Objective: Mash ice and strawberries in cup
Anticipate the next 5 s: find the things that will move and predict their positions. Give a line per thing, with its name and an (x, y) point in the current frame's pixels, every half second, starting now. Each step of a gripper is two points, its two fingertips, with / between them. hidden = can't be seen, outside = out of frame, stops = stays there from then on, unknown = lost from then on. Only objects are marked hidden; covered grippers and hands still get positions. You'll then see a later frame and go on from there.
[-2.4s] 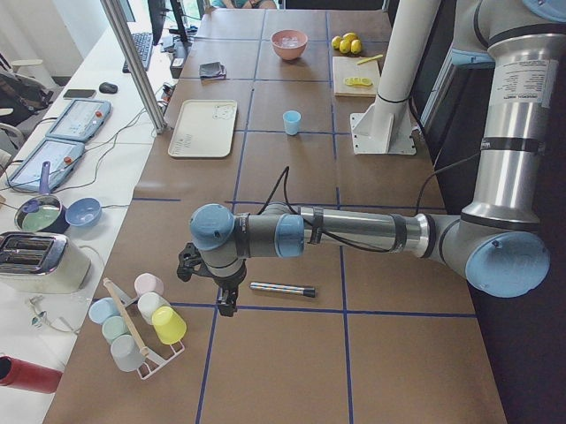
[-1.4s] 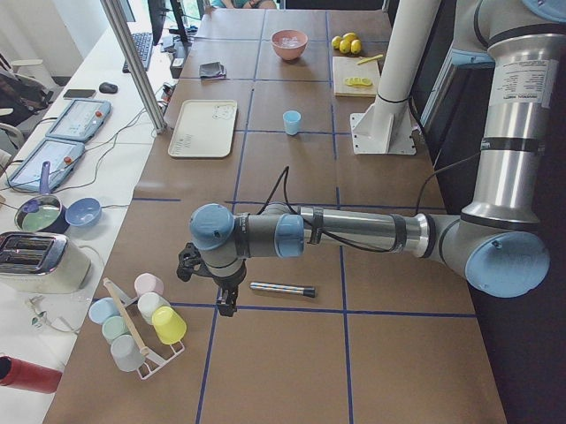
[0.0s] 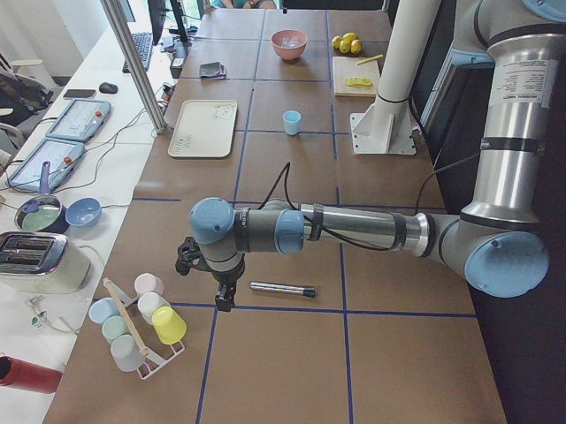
clear ice cube: (295, 42) (295, 42) (295, 42) (295, 42) (295, 42) (295, 42) (295, 42) (295, 42) (294, 38) (291, 31) (288, 24)
robot's left gripper: (231, 305)/(240, 273) (231, 304)/(240, 273) (230, 304)/(239, 272) (229, 303)/(239, 271) (226, 301)/(236, 269) (225, 300)/(235, 268) stops
robot's right gripper: (285, 15)/(284, 7) (291, 24)/(290, 16) (294, 32)/(292, 25) (297, 37)/(295, 31) (298, 40)/(296, 34) (296, 42)/(294, 36) (296, 43)/(294, 37) (296, 43)/(295, 38) (296, 43)/(295, 39) (295, 40)/(294, 38) (294, 26)/(293, 24)

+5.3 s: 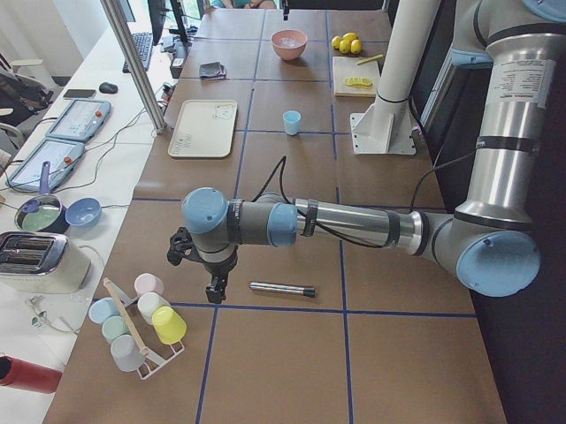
clear ice cube: (286, 20) (273, 31) (278, 59) (286, 87) (290, 105) (292, 111) (292, 113) hidden hidden hidden hidden
robot's right gripper: (286, 22)/(285, 19) (273, 31)/(272, 28) (277, 62)/(277, 59) (288, 91)/(288, 88) (291, 108)/(291, 105) (293, 113)/(294, 109) (293, 114)/(294, 109) (293, 115)/(294, 107) (291, 114)/(291, 101) (281, 90)/(282, 78) (279, 53)/(280, 43)

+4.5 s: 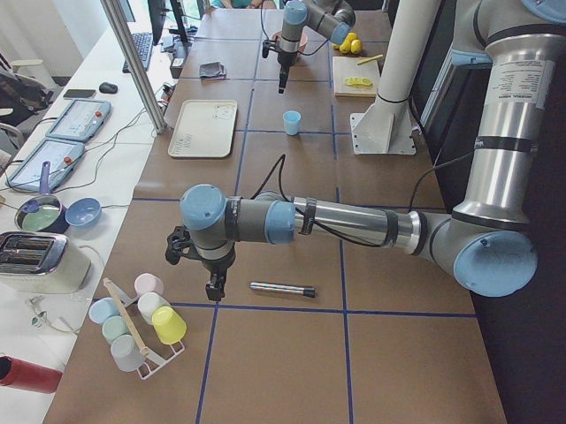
robot's left gripper: (221, 294)/(230, 263) (220, 293)/(229, 261) (218, 288)/(227, 257) (217, 284)/(226, 253) (217, 282)/(225, 251) (216, 280)/(225, 249) (216, 279)/(224, 248) stops
robot's right gripper: (281, 93)/(283, 81) (279, 55)/(280, 45) (282, 36)/(282, 28) (288, 32)/(288, 23) (289, 35)/(292, 26) (291, 39)/(293, 30) (293, 43)/(295, 34) (290, 47)/(292, 39) stops

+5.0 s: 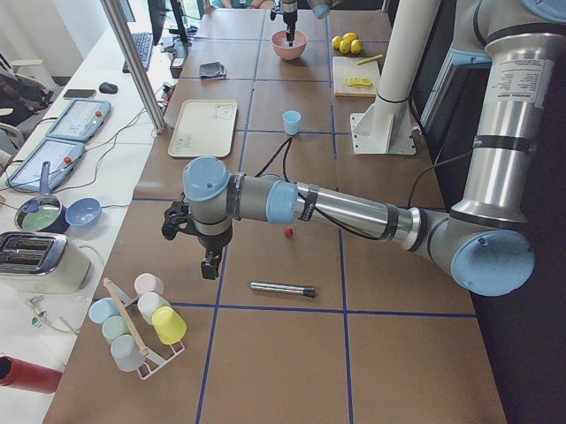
clear ice cube: (290, 45) (288, 42) (287, 38) (285, 35) (283, 57) (285, 78) (290, 96) (294, 113) hidden hidden hidden
robot's right gripper: (291, 47)/(293, 42) (291, 46)/(292, 43) (294, 37)/(295, 34) (286, 35)/(286, 32) (281, 55)/(281, 52) (287, 93)/(287, 89) (293, 111)/(294, 107) (296, 114)/(296, 109) (295, 116)/(296, 108) (291, 110)/(292, 97) (279, 75)/(282, 64)

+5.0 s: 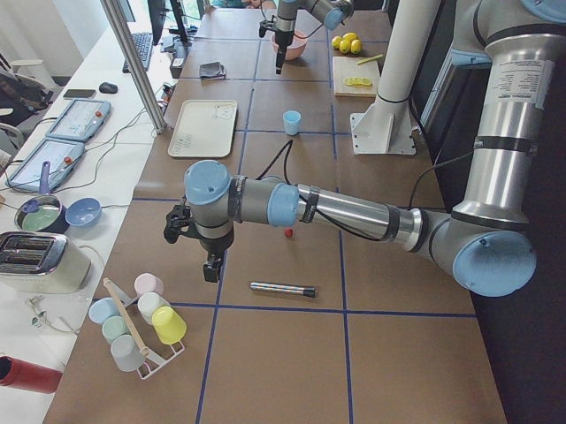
robot's right gripper: (279, 73)/(281, 63) (277, 46)/(280, 37) (277, 29)/(279, 21) (277, 32)/(280, 24) (277, 38)/(280, 30) (283, 43)/(285, 35) (284, 43)/(286, 36) (284, 44)/(286, 37) stops

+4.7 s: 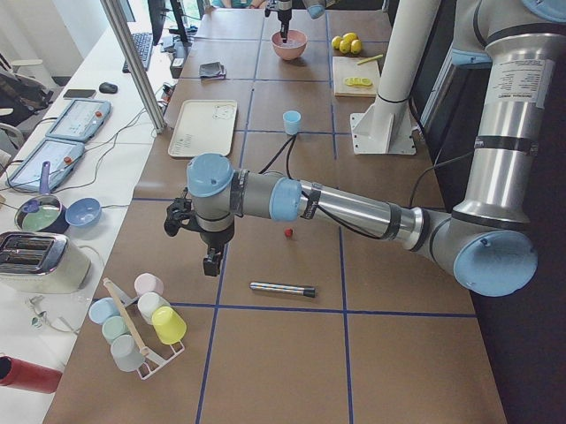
clear ice cube: (284, 42) (283, 39) (284, 47) (285, 63) (286, 79) (289, 93) (293, 107) (294, 114) stops
robot's right gripper: (285, 44)/(286, 41) (284, 41)/(285, 39) (279, 37)/(279, 35) (275, 54)/(275, 52) (288, 82)/(288, 80) (297, 102)/(297, 100) (297, 111)/(297, 108) (294, 114)/(295, 111) (294, 115)/(294, 111) (294, 116)/(294, 109) (294, 116)/(295, 103)

